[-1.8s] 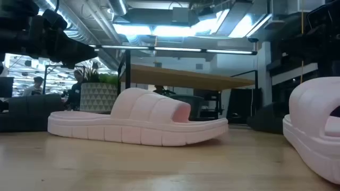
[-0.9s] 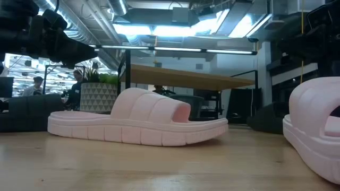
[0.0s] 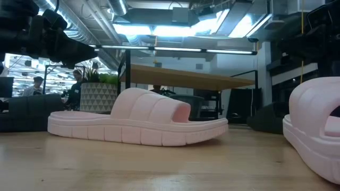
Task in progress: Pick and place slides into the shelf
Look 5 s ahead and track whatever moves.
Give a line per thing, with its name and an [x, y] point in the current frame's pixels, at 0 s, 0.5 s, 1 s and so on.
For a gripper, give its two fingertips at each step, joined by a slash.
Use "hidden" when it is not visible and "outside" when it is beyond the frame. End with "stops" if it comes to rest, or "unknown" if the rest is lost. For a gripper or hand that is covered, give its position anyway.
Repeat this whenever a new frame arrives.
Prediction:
robot's left gripper: [97, 55]/[94, 51] [97, 55]/[94, 51] [97, 55]/[94, 50] [97, 55]/[94, 51] [97, 55]/[94, 50] [97, 55]/[94, 50] [97, 54]/[94, 52] [97, 54]/[94, 52] [97, 54]/[95, 51] [97, 53]/[94, 51] [94, 59]/[94, 59]
robot's right gripper: [277, 43]/[276, 43] [277, 43]/[276, 43] [277, 43]/[276, 43] [277, 43]/[276, 43] [277, 43]/[276, 43] [277, 41]/[276, 41] [277, 42]/[276, 42] [277, 41]/[276, 42] [277, 44]/[276, 44] [278, 50]/[277, 50] [284, 47]/[283, 48]

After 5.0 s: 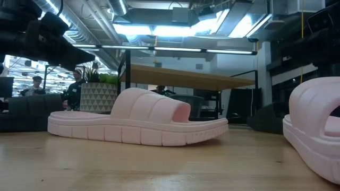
robot's left gripper: [94, 59]/[94, 59] [90, 56]/[90, 56] [86, 32]/[86, 32] [99, 28]/[99, 28] [109, 21]/[109, 21] [117, 21]/[117, 21] [126, 33]/[126, 33] stops
robot's right gripper: [284, 47]/[283, 48] [288, 42]/[287, 42] [280, 39]/[280, 39] [281, 42]/[280, 42] [288, 35]/[287, 36] [296, 35]/[295, 35] [296, 35]/[295, 35] [296, 31]/[295, 32] [295, 27]/[294, 27] stops

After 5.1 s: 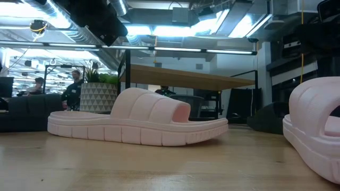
robot's left gripper: [126, 33]/[126, 33] [124, 35]/[124, 35] [119, 47]/[119, 47] [128, 73]/[128, 73] [130, 71]/[130, 71] [133, 71]/[133, 70] [133, 76]/[133, 64] [132, 77]/[133, 62] [133, 76]/[134, 62] [131, 81]/[135, 65] [133, 100]/[141, 84]

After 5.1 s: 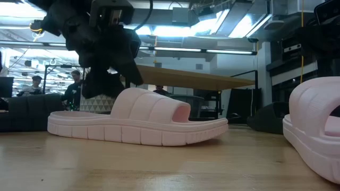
pink slide sandal: [139, 119] [139, 120] [139, 120] [139, 119] [139, 120] [139, 120] [149, 95] [165, 53] [181, 12] [174, 15] [167, 19]
robot's left gripper: [132, 103]/[140, 86] [137, 109]/[146, 89] [140, 106]/[148, 85] [141, 103]/[146, 88] [142, 99]/[145, 92] [145, 97]/[145, 96] [148, 83]/[148, 83] [163, 19]/[163, 18] outside outside outside

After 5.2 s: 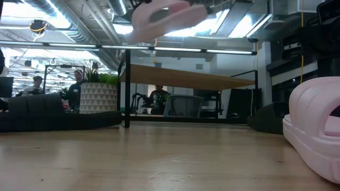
pink slide sandal: [165, 20] [161, 30] [158, 34] [155, 37] [155, 39] [151, 48] [150, 50] [148, 51] [146, 54] stops
robot's left gripper: [147, 3]/[147, 3] [146, 17]/[146, 17] [149, 19]/[149, 19] [143, 23]/[143, 23] [142, 26]/[142, 26] [139, 37]/[139, 37] [137, 37]/[137, 37] [137, 40]/[137, 40] [134, 46]/[134, 46] [134, 47]/[134, 47] [138, 49]/[137, 48]
robot's right gripper: [296, 30]/[294, 31] [296, 30]/[294, 31] [288, 37]/[287, 37] [287, 32]/[286, 32] stops

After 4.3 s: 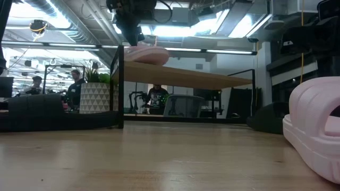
robot's left gripper: [134, 47]/[134, 47] [138, 48]/[137, 47] [137, 49]/[137, 48] [137, 49]/[137, 49] [135, 48]/[135, 48] [135, 52]/[135, 51] [136, 54]/[136, 53] [144, 22]/[144, 21] outside outside outside
robot's right gripper: [287, 30]/[286, 30] [287, 30]/[286, 30] [287, 30]/[286, 30] [287, 30]/[286, 30] [287, 30]/[286, 30] [287, 30]/[286, 30] [287, 30]/[286, 30] [287, 25]/[286, 25] [287, 2]/[287, 2] outside outside

